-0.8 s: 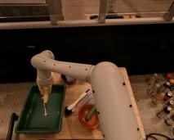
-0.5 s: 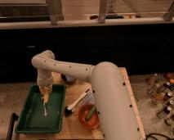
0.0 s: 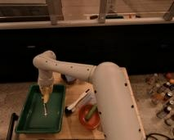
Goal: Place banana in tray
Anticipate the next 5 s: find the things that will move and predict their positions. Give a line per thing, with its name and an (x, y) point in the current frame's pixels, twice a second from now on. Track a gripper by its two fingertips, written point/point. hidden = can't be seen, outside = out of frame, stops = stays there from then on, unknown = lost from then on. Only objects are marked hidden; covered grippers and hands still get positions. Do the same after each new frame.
robot gripper: (43, 96)/(51, 95) (38, 94)/(60, 92) (40, 92)/(63, 91) (41, 92)/(64, 91) stops

